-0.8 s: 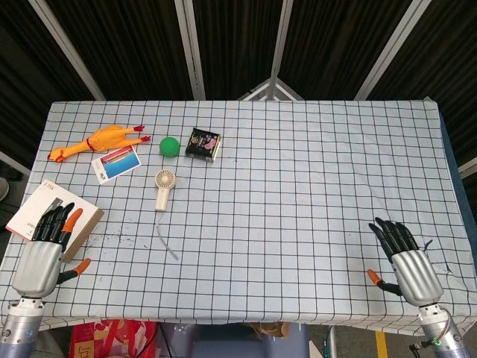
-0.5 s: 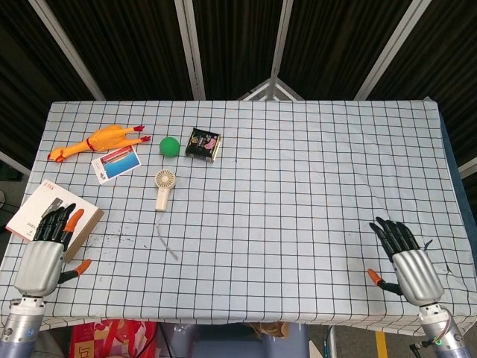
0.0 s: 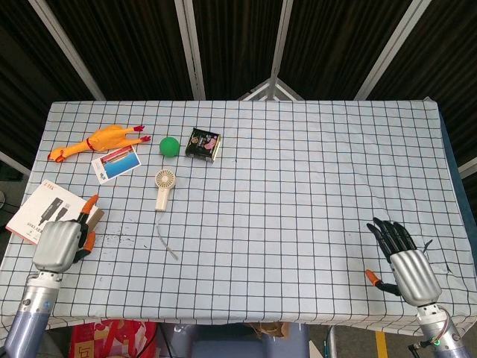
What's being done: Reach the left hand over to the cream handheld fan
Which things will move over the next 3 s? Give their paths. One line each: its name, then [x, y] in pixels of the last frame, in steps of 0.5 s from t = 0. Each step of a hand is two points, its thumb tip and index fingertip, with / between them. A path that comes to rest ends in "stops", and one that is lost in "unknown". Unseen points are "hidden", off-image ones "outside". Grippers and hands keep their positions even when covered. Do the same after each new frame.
left robot hand: [93, 233]/[97, 196] [133, 212]/[140, 182] [151, 214]/[159, 187] [152, 215]/[160, 189] stops

